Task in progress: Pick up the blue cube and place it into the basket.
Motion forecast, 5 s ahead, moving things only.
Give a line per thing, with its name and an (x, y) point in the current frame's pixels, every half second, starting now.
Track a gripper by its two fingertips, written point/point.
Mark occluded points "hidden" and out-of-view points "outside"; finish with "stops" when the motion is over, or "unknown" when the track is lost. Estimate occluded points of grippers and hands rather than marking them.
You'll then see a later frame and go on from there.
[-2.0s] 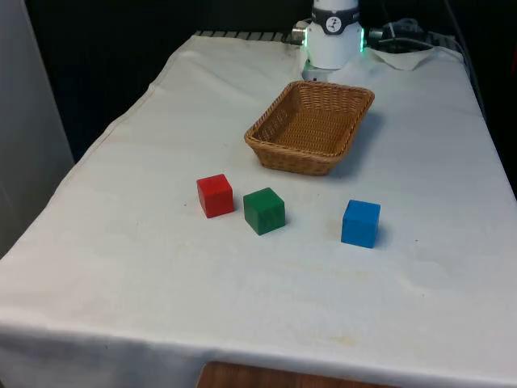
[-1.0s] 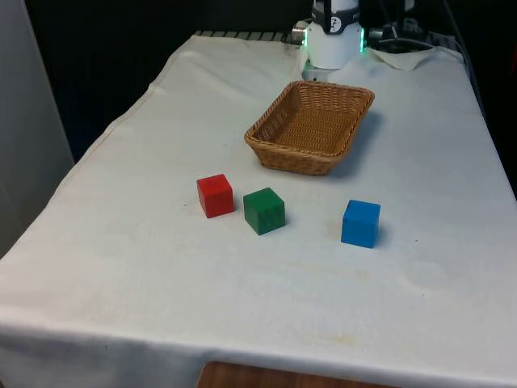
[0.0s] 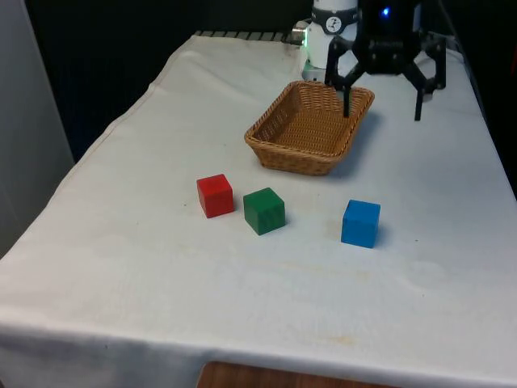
blue cube: (360, 224) (360, 224) (360, 224) (360, 224) (360, 224) (360, 224) (356, 217) (351, 204) (346, 187) (339, 153) (338, 119)
black two-finger gripper: (346, 116)/(418, 120) (353, 149)/(422, 157) (347, 171)/(413, 183) (338, 187)/(400, 202) (328, 202)/(388, 221) (319, 215)/(377, 237) (319, 213)/(372, 234) (322, 205)/(365, 223) (323, 192)/(358, 207) (315, 158)/(351, 174) (314, 124)/(351, 140)

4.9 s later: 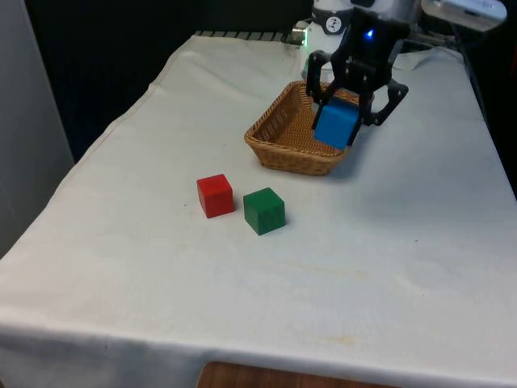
blue cube: (337, 124) (341, 101) (340, 75) (338, 57) (325, 55) (314, 66) (316, 87) (314, 103) (310, 117) stops
black two-finger gripper: (313, 129)/(350, 145) (318, 106)/(354, 122) (318, 80)/(353, 95) (316, 63)/(352, 75) (305, 60)/(337, 72) (296, 71)/(326, 82) (301, 92)/(328, 102) (299, 105)/(327, 116) (294, 116)/(324, 128) (290, 115)/(327, 130) (284, 101)/(327, 118)

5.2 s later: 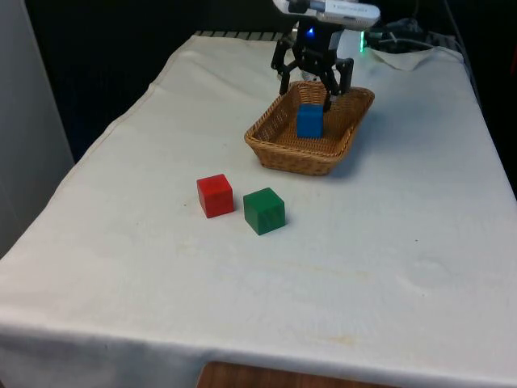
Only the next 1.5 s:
black two-finger gripper: (282, 94)/(326, 112) (279, 84)/(324, 103) (276, 76)/(322, 95) (272, 73)/(319, 91)

